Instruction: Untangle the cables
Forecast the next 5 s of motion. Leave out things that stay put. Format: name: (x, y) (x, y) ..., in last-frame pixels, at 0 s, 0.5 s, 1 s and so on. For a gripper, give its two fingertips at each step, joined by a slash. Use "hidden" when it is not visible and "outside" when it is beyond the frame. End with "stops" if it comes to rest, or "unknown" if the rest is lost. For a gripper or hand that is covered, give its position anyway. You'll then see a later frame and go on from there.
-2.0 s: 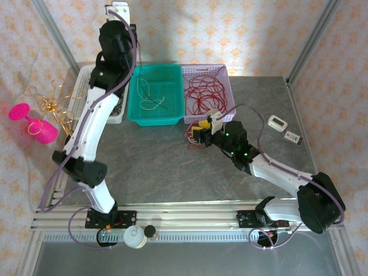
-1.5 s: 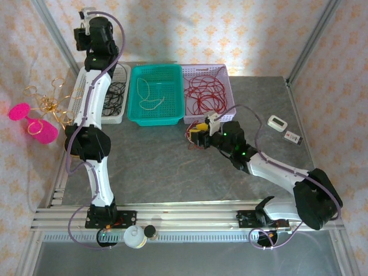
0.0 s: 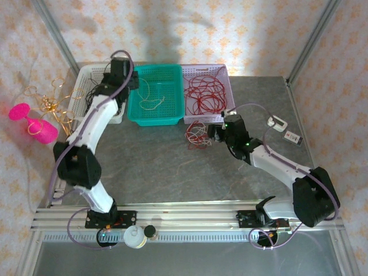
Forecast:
red cable: (197, 136) (197, 136) (197, 135) (197, 135) (197, 138) (194, 145) (192, 146) (188, 140) (187, 124) (186, 118) (184, 115)
thick white cable: (199, 136) (199, 136) (199, 136) (199, 136) (198, 140) (196, 149) (193, 153) (192, 153) (192, 152) (198, 151) (215, 149)
thin white cable: (200, 137) (200, 137) (200, 137) (200, 137) (199, 141) (197, 151) (194, 154) (193, 154) (193, 154) (199, 152) (217, 149)
robot's left gripper: (111, 77)/(129, 76) (172, 130)/(181, 133) (191, 142)/(196, 147) (196, 139)/(201, 145) (198, 144)/(198, 144) (192, 139)/(192, 139) (186, 138)/(186, 138) (184, 129)/(184, 129) (176, 109)/(176, 109) (167, 104)/(167, 104) (150, 100)/(150, 100)
robot's right gripper: (211, 127)/(221, 127) (215, 133)/(223, 136) (214, 137)/(222, 139) (213, 136)/(220, 139) (213, 136)/(220, 138) (211, 137)/(217, 135) (188, 144)/(194, 135) (189, 128)/(195, 125) (193, 135)/(200, 133) (214, 130)/(217, 129) (237, 131)/(242, 133)

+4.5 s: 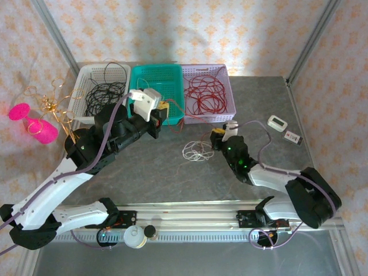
red cable: (186, 118) (184, 115) (173, 110) (164, 104) (164, 101) (164, 83) (164, 70) (154, 67) (147, 78) (167, 101) (178, 116)
thick white cable: (198, 151) (215, 149) (202, 149) (191, 149) (190, 149) (190, 151) (191, 151) (195, 151) (200, 152) stops
thin white cable: (199, 152) (217, 149) (203, 149) (193, 150) (192, 150) (192, 151) (192, 152) (196, 152) (201, 152) stops
robot's left gripper: (167, 104)/(167, 104) (150, 101)/(150, 101) (137, 76)/(137, 76) (144, 64)/(144, 64) (141, 57)/(141, 57) (134, 36)/(134, 36) (136, 12)/(136, 12) outside outside (146, 45)/(146, 45) (165, 76)/(165, 76)
robot's right gripper: (213, 130)/(217, 130) (236, 130)/(242, 132) (239, 136)/(245, 139) (206, 132)/(214, 128) (180, 154)/(181, 140) (172, 147)/(173, 144) (184, 143)/(185, 142) (200, 146)/(202, 145) (199, 138)/(207, 136) (196, 117)/(205, 110) (185, 106)/(190, 91)

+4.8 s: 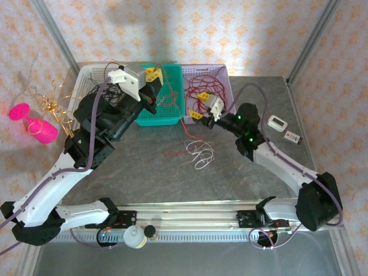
red cable: (178, 115) (178, 118) (177, 118) (177, 115) (175, 112) (170, 114) (173, 117) (177, 115) (180, 108) (189, 68) (198, 53)
robot's left gripper: (159, 69)/(159, 69) (168, 79)/(168, 79) (168, 79)/(168, 79) (157, 71)/(157, 71) (163, 72)/(163, 72) (158, 66)/(158, 66) (166, 71)/(166, 71) (169, 73)/(169, 73) (160, 83)/(160, 83) (163, 98)/(178, 108) (155, 115)/(170, 123)
robot's right gripper: (190, 111)/(197, 98) (180, 115)/(181, 101) (175, 112)/(175, 111) (191, 116)/(191, 116) (201, 111)/(201, 111) (211, 114)/(223, 110) (182, 116)/(188, 100) (172, 101)/(175, 94) (192, 76)/(192, 75) (212, 15)/(212, 15) (212, 19)/(212, 19)

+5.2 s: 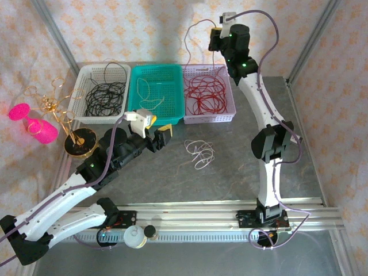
red cable: (200, 57) (201, 71) (201, 83) (202, 86) (203, 89) stops
robot's left gripper: (156, 117)/(170, 125) (157, 117)/(172, 124) (158, 117)/(172, 123) (159, 117)/(174, 123) (159, 124)/(173, 130) (165, 142)/(175, 144) stops
robot's right gripper: (213, 30)/(213, 30) (216, 78)/(217, 78) (210, 91)/(210, 91) (208, 94)/(215, 93) (219, 89)/(228, 89) (211, 135)/(220, 135) (200, 140)/(206, 137) (200, 141)/(207, 138) (201, 137)/(209, 134) (200, 140)/(208, 137) (202, 142)/(203, 141)

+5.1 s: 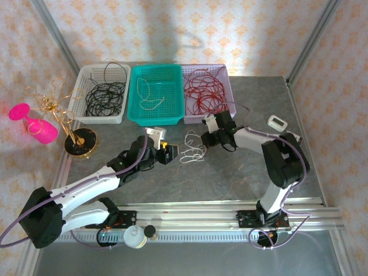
thick white cable: (193, 148) (189, 139) (188, 144) (186, 148) (186, 148) (185, 146) (179, 140) (170, 148) (173, 149) stops
thin white cable: (195, 152) (191, 146) (190, 151) (188, 154) (188, 155) (187, 153) (182, 145) (168, 156) (171, 159) stops
robot's left gripper: (167, 144)/(177, 146) (166, 134)/(177, 137) (171, 131)/(176, 133) (175, 131)/(176, 132) (174, 131)/(178, 134) (173, 133)/(178, 137) (172, 132)/(172, 132) (163, 131)/(163, 131) (164, 132)/(164, 132) stops
robot's right gripper: (202, 140)/(203, 140) (196, 130)/(197, 129) (193, 136)/(194, 135) (192, 137)/(193, 136) (192, 137)/(192, 137) (192, 136)/(192, 136) (197, 130)/(198, 129) (201, 141)/(206, 138) (179, 160)/(181, 152) (175, 153)/(177, 144) (175, 150)/(175, 149)

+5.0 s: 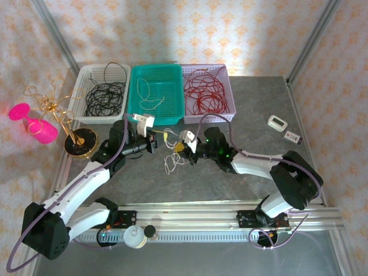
thick white cable: (175, 150) (178, 151) (181, 152) (184, 154) (184, 152) (184, 150) (185, 148) (189, 131) (183, 109) (160, 88) (141, 101)
thin white cable: (174, 160) (175, 162) (176, 163) (177, 164) (177, 163) (176, 161) (179, 160) (190, 155) (194, 152) stops
robot's left gripper: (166, 134)/(166, 134) (157, 135)/(166, 135) (177, 147)/(184, 153) (193, 150)/(196, 152) (194, 148)/(194, 148) (190, 127)/(190, 127) (192, 120)/(192, 120) (188, 96)/(188, 96) (171, 60)/(171, 60) (130, 9)/(130, 9) outside
robot's right gripper: (175, 150)/(175, 149) (186, 161)/(186, 160) (190, 146)/(190, 146) (189, 142)/(189, 142) (189, 140)/(192, 142) (208, 139)/(213, 138) (191, 125)/(197, 116) (179, 136)/(182, 132) (184, 142)/(187, 139) (188, 144)/(193, 141) (190, 140)/(197, 136)

